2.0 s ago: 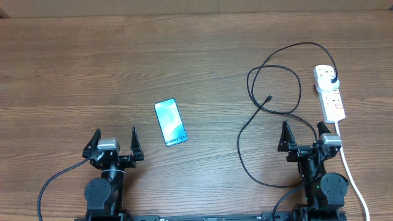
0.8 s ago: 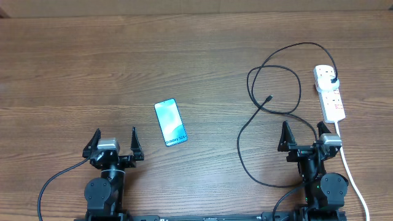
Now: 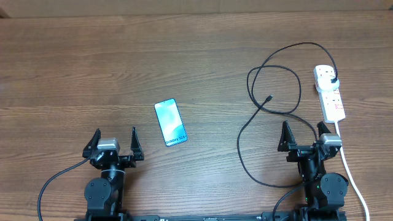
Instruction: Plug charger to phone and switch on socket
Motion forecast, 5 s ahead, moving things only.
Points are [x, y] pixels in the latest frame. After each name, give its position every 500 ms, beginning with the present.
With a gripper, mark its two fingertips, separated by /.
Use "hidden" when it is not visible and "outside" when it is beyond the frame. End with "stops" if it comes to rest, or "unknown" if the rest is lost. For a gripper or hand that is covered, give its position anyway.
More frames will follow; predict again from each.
robot's left gripper: [100, 131]/[133, 129] [100, 131]/[133, 129] [100, 131]/[133, 129] [100, 131]/[133, 129] [100, 131]/[133, 129] [100, 131]/[133, 129] [100, 131]/[133, 129] [100, 131]/[133, 129] [106, 127]/[139, 128] [99, 121]/[136, 124] [107, 96]/[142, 99]

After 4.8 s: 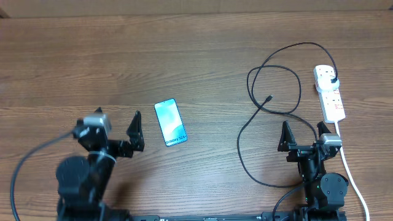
robot's left gripper: [102, 109]/[138, 111] [126, 87]/[158, 91] [144, 97]/[171, 95] [148, 96]/[180, 92] [151, 102]/[181, 98] [152, 108]/[180, 101] [155, 116]/[182, 109] [155, 125]/[182, 118] [158, 128]/[182, 121] [160, 127]/[180, 121] [161, 121]/[182, 116]

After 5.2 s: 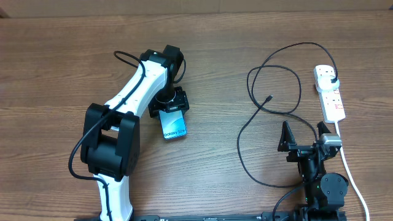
blue-screen smartphone: [171, 114] [174, 116] [183, 125] [187, 126] [182, 121] [181, 120] [181, 120] [181, 120] [181, 120] [182, 119] [184, 118]
robot's left gripper: [161, 118]/[182, 113] [165, 120]/[186, 116] [174, 130]/[195, 125] [178, 131]/[199, 125] [172, 124]/[192, 116] [172, 124]/[192, 116] [172, 124]/[192, 116] [172, 124]/[192, 116] [172, 124]/[192, 116] [174, 123]/[194, 115] [175, 122]/[195, 114]

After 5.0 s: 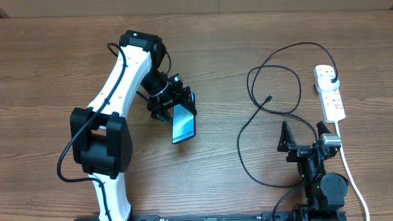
blue-screen smartphone: [184, 118] [186, 115] [188, 112] [190, 108] [191, 103] [191, 99] [196, 96] [202, 97] [206, 101] [206, 101] [218, 101]
robot's left gripper: [175, 122]/[195, 114] [177, 119]/[197, 111] [180, 117]/[198, 108] [182, 112]/[200, 102] [183, 108]/[201, 98] [186, 101]/[203, 88] [190, 101]/[206, 86] [200, 106]/[217, 92] [199, 107]/[216, 94] [185, 106]/[207, 88] [153, 98]/[171, 82]
robot's right gripper: [285, 123]/[318, 122] [275, 126]/[284, 128] [273, 128]/[279, 134] [280, 116]/[290, 133] [255, 112]/[269, 125] [218, 116]/[240, 125] [195, 103]/[217, 112] [198, 104]/[209, 109] [204, 107]/[206, 108] [206, 110]/[206, 110] [216, 102]/[216, 102]

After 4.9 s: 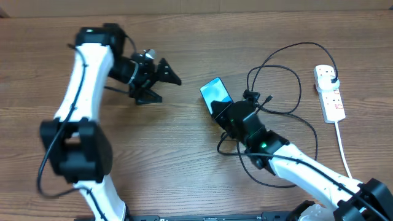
blue-screen smartphone: [220, 101] [211, 100] [206, 103] [198, 112] [188, 112] [184, 116] [181, 117] [177, 118] [176, 119] [185, 114] [190, 109]
robot's left gripper: [162, 99]/[180, 82] [118, 92]/[141, 94] [146, 118]/[155, 99] [170, 126]/[178, 99] [169, 121]/[174, 97] [177, 116]/[181, 100] [179, 108]/[179, 107] [170, 112]/[171, 112] [175, 114]/[175, 114] [190, 113]/[190, 113] [192, 104]/[192, 104]
robot's right gripper: [215, 104]/[215, 104] [208, 103]/[208, 103] [205, 105]/[205, 105] [194, 114]/[194, 114] [186, 114]/[186, 114] [179, 116]/[179, 116] [178, 113]/[178, 119] [196, 119]/[201, 135] [210, 121]/[225, 143] [253, 92]/[268, 109] [258, 103]/[270, 114]

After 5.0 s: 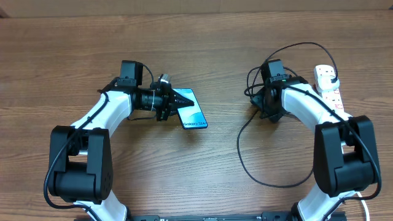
blue-screen smartphone: [190, 109] [190, 109] [190, 109] [181, 106] [176, 106] [172, 106] [172, 108] [182, 92] [184, 83] stops
black charger cable: [280, 112] [280, 112] [279, 112] [276, 114] [275, 114] [274, 115] [274, 115] [272, 117] [270, 120] [267, 123] [265, 122]
robot's left gripper: [192, 104]/[192, 104] [192, 104]/[192, 104] [192, 104]/[192, 104] [177, 97]/[177, 97] [175, 99]/[175, 98] [175, 101]/[175, 101] [176, 104]/[176, 104] [189, 80]/[189, 80] [185, 75]/[185, 75] [187, 76]/[187, 76] [190, 79]/[190, 79]
robot's right gripper: [258, 103]/[270, 114] [250, 102]/[262, 112] [253, 113]/[253, 113] [229, 128]/[241, 132] [235, 125]/[247, 130] [234, 126]/[234, 126] [234, 129]/[234, 129] [223, 122]/[223, 122] [216, 148]/[216, 148] [204, 165]/[204, 165] [193, 153]/[193, 153]

